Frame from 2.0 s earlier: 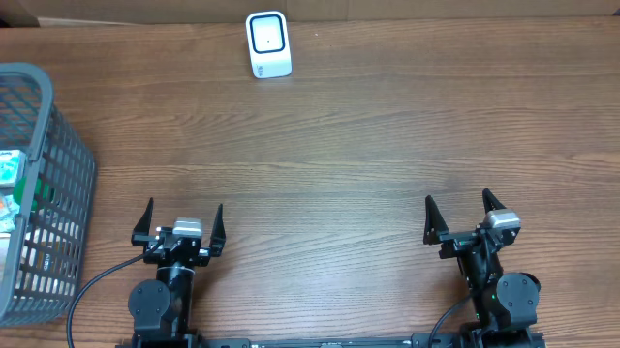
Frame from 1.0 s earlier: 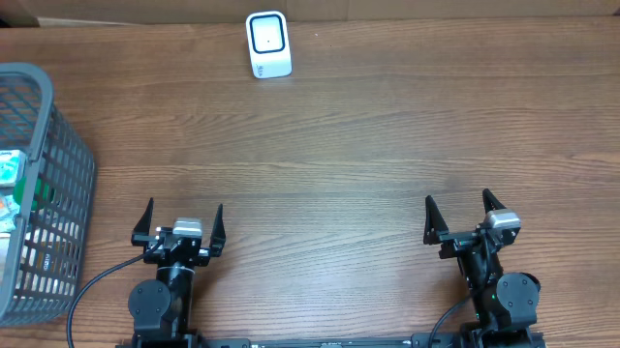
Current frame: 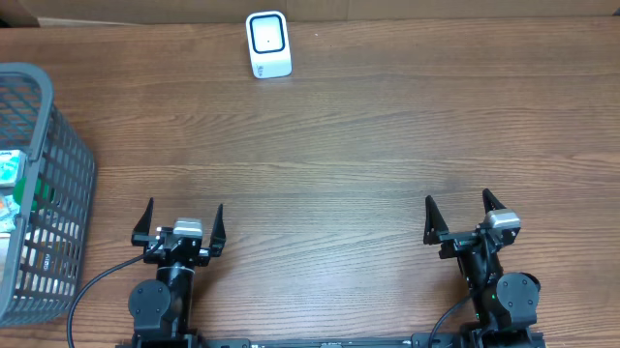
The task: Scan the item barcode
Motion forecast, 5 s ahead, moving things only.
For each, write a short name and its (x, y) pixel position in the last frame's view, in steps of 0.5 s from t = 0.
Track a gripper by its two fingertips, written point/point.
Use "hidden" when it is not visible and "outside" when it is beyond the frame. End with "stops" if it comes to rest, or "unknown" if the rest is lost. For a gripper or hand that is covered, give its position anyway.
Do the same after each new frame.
robot's left gripper: (155, 201)/(210, 206) (146, 197)/(204, 197) (146, 142)/(206, 141) (129, 116)/(187, 100) outside outside/(9, 175) (25, 216)/(55, 177) (24, 215)/(51, 181) (37, 214)/(53, 194) (22, 204)/(40, 182) outside

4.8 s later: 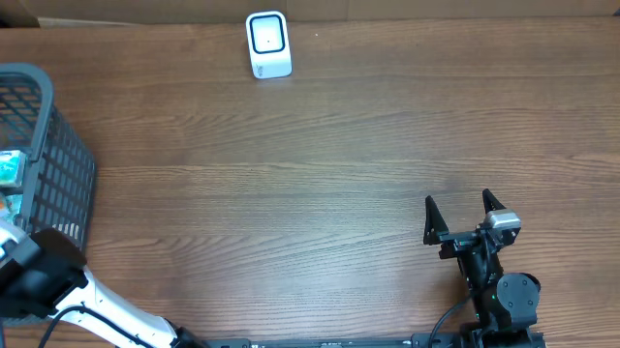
green-lidded jar: hidden hidden hidden (289, 157) (311, 164) stops
robot's left gripper: outside outside/(24, 51) (220, 109)/(249, 107) (278, 154)/(302, 156) (291, 168)/(327, 174) (282, 111)/(331, 118) (138, 61)/(199, 45) outside outside (26, 296)/(43, 246) (40, 280)/(53, 246)

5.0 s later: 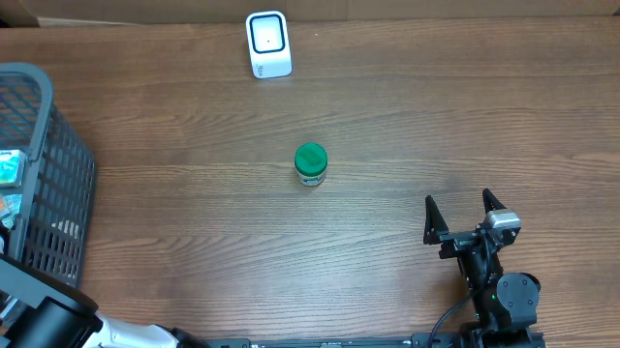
white and brown snack pouch: (27, 257) (25, 255) (2, 189) (130, 173) (258, 157) (262, 181) (265, 206) stops
robot's left gripper: (40, 280)/(53, 246) (44, 268)/(49, 257) outside (80, 95)/(88, 90) (247, 161)/(252, 161) (261, 194)/(268, 195) (255, 186)/(284, 190) (229, 137)/(263, 136) (45, 116)/(91, 85) outside outside

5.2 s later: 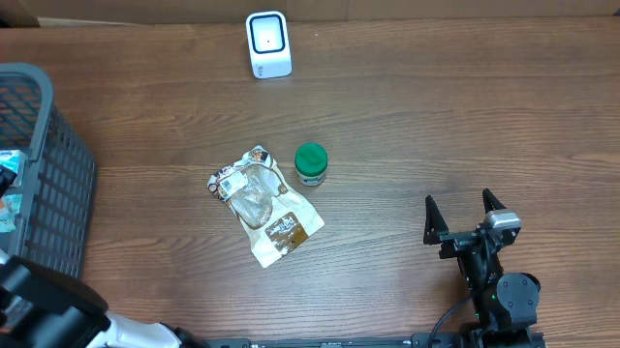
crinkled teal packet: (6, 212) hidden hidden hidden hidden (93, 105) (219, 139) (345, 174) stops
robot's left gripper: outside/(5, 184) (2, 229)/(26, 199) (8, 221)/(20, 206) (25, 216)/(26, 215) outside (170, 86)/(170, 86) (325, 144)/(325, 144) (343, 169)/(358, 172) (319, 102)/(346, 105) (11, 80)/(43, 57) outside

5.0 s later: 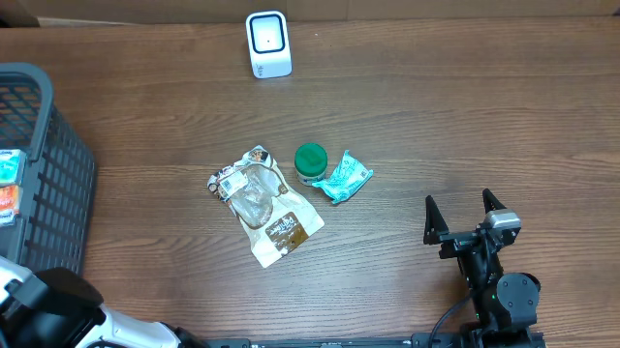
orange tissue pack: (5, 202) (5, 202) (5, 202) hidden hidden hidden (201, 147) (223, 208) (215, 218) stops
robot's left gripper: outside outside outside/(12, 197) (10, 214)/(11, 213) outside outside (173, 147)/(173, 146) (205, 201)/(225, 196) (167, 108)/(189, 100) outside outside

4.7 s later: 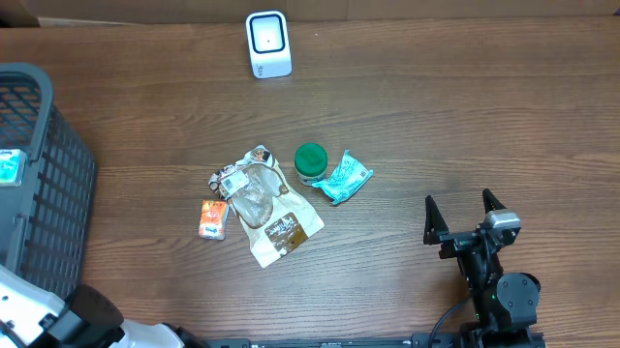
teal and white tissue pack: (8, 167) (8, 167) (8, 167) hidden hidden hidden hidden hidden hidden (23, 186) hidden
robot's left gripper: outside outside outside outside/(19, 152) outside/(14, 153) (5, 163)/(29, 155) (0, 173)/(25, 165) outside/(12, 182) (15, 190)/(15, 190) outside outside/(18, 169)

